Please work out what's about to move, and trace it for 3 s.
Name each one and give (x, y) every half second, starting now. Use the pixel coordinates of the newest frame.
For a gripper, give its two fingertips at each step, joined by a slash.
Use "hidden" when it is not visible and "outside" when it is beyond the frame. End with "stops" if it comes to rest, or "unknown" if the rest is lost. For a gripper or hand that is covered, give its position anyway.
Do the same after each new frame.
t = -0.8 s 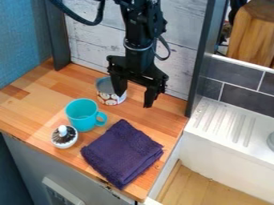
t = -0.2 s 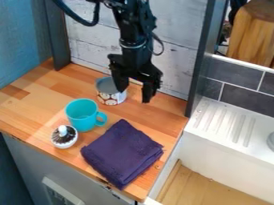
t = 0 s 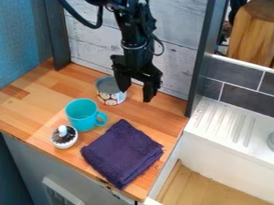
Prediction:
mushroom can: (111, 91) (111, 91) (110, 91) (99, 84) (91, 77) stops
black gripper: (124, 92)/(146, 102) (124, 97)/(146, 105) (124, 101)/(146, 107) (109, 98)/(132, 103) (83, 92)/(106, 94) (72, 93)/(96, 94) (66, 90)/(90, 91)

